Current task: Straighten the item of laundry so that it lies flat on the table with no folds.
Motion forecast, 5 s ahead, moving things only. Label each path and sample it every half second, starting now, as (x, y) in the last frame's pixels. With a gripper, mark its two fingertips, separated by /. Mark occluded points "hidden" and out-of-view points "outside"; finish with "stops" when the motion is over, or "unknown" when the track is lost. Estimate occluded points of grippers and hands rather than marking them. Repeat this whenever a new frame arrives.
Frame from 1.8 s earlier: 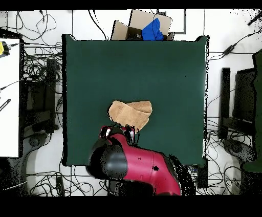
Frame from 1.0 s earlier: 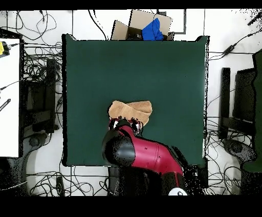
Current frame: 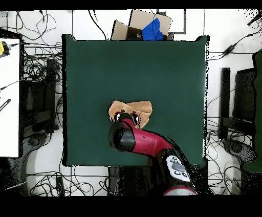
gripper: (123, 111)/(131, 111) (125, 112)/(133, 113) (126, 111)/(133, 112) (127, 108)/(134, 109) (128, 103)/(136, 104) (130, 90)/(138, 90) (124, 93)/(131, 94) (115, 98)/(123, 98) (97, 97)/(105, 98) (89, 99)/(96, 102) (101, 103)/(107, 107)

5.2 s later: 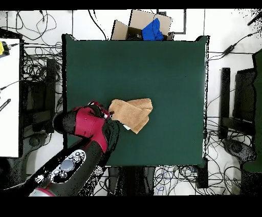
gripper: (106, 105)/(112, 110) (115, 106)/(120, 112) (119, 105)/(124, 111) (119, 104)/(124, 110) (119, 103)/(124, 109) (118, 98)/(123, 104) (116, 93)/(121, 99) (113, 90)/(119, 96) (111, 91)/(116, 96) (108, 91)/(114, 97) (105, 93)/(111, 98)

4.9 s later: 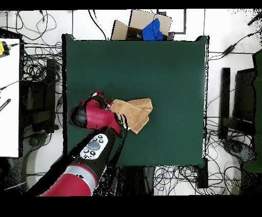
gripper: (105, 92)/(111, 98) (106, 93)/(112, 98) (108, 95)/(114, 100) (112, 96)/(119, 101) (114, 97)/(121, 101) (117, 97)/(123, 101) (118, 100)/(124, 104) (118, 100)/(124, 105) (121, 102)/(121, 102) (121, 102)/(121, 102) (120, 109)/(120, 109)

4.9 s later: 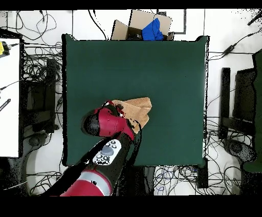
gripper: (121, 105)/(121, 105) (116, 122)/(116, 122) (111, 124)/(118, 130) (115, 117)/(122, 122) (115, 115)/(122, 120) (114, 114)/(121, 118) (112, 113)/(119, 118) (112, 111)/(118, 116) (112, 110)/(118, 114) (114, 110)/(118, 113) (116, 110)/(116, 110)

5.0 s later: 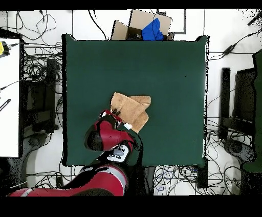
tan towel: (131, 111) (134, 111) (133, 113) (132, 114) (130, 114) (129, 114) (125, 116) (122, 117) (117, 120) (113, 126) (115, 126)
gripper: (116, 110)/(116, 110) (120, 110)/(120, 110) (120, 113)/(120, 113) (118, 118)/(118, 118) (118, 116)/(118, 116) (118, 116)/(118, 116) (116, 120)/(116, 120) (116, 121)/(116, 121) (114, 124)/(114, 124) (111, 132)/(111, 132) (103, 132)/(111, 138)

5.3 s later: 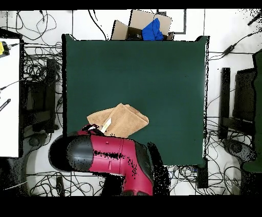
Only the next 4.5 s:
gripper: (102, 131)/(110, 137) (101, 129)/(109, 135) (103, 117)/(111, 123) (104, 108)/(112, 113) (101, 115)/(109, 120) (95, 123)/(103, 127) (91, 125)/(98, 129) (87, 127)/(95, 131) stops

